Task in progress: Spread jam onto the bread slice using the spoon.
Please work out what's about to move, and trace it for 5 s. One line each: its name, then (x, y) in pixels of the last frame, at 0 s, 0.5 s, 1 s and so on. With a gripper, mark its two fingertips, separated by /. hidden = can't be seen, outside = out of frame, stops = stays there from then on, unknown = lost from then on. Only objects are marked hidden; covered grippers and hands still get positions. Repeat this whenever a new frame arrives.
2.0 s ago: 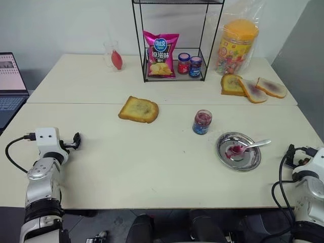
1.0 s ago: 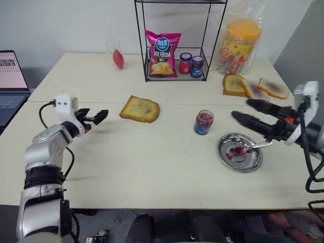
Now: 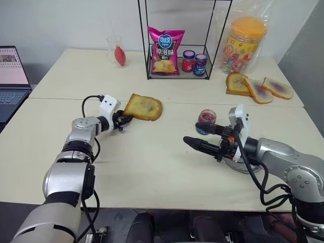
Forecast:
toasted bread slice: (143, 107) (151, 109) (159, 149) (158, 151) stops
metal spoon: hidden hidden hidden (250, 146) (250, 146) (250, 146) (250, 146) (250, 146) (250, 143) (252, 137) (220, 97)
left gripper: (128, 112)/(133, 116) (137, 117)/(138, 119) (139, 149)/(139, 152) (138, 150)/(139, 153) (133, 145)/(134, 160) (164, 127)/(164, 150) (183, 129)/(186, 153) (190, 130)/(194, 154) (188, 129)/(192, 152) (185, 127)/(189, 150) (176, 113)/(186, 132)
right gripper: (195, 125)/(183, 138) (195, 124)/(183, 138) (195, 128)/(184, 143) (193, 133)/(183, 149) (198, 136)/(188, 150) (253, 153)/(237, 154) (258, 138)/(255, 148) (257, 132)/(259, 144) (258, 131)/(259, 139) (262, 124)/(263, 131) (227, 77)/(229, 85)

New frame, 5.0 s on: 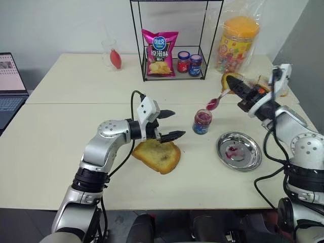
metal spoon: (220, 97) (208, 106) (207, 110) (206, 114) (208, 107) (209, 104) (210, 105) (211, 106) (212, 104) (207, 94) (165, 111)
left gripper: (176, 113)/(186, 132) (174, 113)/(186, 132) (174, 113)/(186, 132) (174, 112)/(186, 131) (174, 111)/(186, 130) (174, 111)/(186, 130) (174, 111)/(186, 130) (174, 112)/(186, 131) (174, 112)/(185, 132) (169, 117)/(179, 137) (144, 147)/(155, 169)
right gripper: (227, 77)/(229, 85) (206, 92)/(208, 96) (203, 98)/(205, 102) (200, 104)/(202, 107) (209, 94)/(211, 99) (213, 90)/(215, 96) (214, 90)/(215, 96) (215, 91)/(216, 97) (219, 89)/(220, 96) (215, 77)/(216, 85) (167, 92)/(168, 97)

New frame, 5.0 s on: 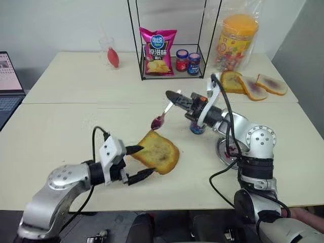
metal spoon: (165, 111) (158, 126) (151, 140) (152, 135) (159, 125) (151, 134) (153, 138) (164, 138) (160, 133) (165, 132) (174, 126)
left gripper: (144, 147)/(155, 169) (137, 155)/(150, 175) (130, 164)/(145, 182) (129, 164)/(144, 183) (132, 162)/(146, 182) (131, 169)/(145, 189) (130, 172)/(144, 192) (131, 170)/(145, 190) (132, 168)/(146, 189) (133, 168)/(147, 188) (136, 161)/(149, 182)
right gripper: (167, 92)/(168, 97) (156, 108)/(157, 112) (145, 125)/(147, 128) (146, 120)/(147, 123) (154, 109)/(156, 113) (147, 119)/(149, 122) (150, 122)/(152, 126) (160, 122)/(162, 125) (158, 118)/(160, 121) (163, 118)/(165, 121) (172, 109)/(174, 113)

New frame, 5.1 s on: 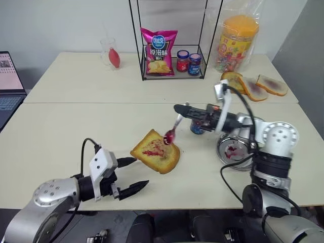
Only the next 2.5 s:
metal spoon: (176, 125) (228, 128) (252, 141) (252, 143) (251, 144) (249, 145)
left gripper: (137, 159)/(149, 181) (173, 148)/(177, 175) (189, 147)/(191, 173) (188, 145)/(191, 170) (182, 137)/(187, 161) (143, 118)/(152, 139)
right gripper: (174, 106)/(176, 110) (232, 111)/(234, 117) (260, 128)/(262, 136) (256, 128)/(258, 137) (257, 125)/(258, 133) (267, 132)/(260, 142)

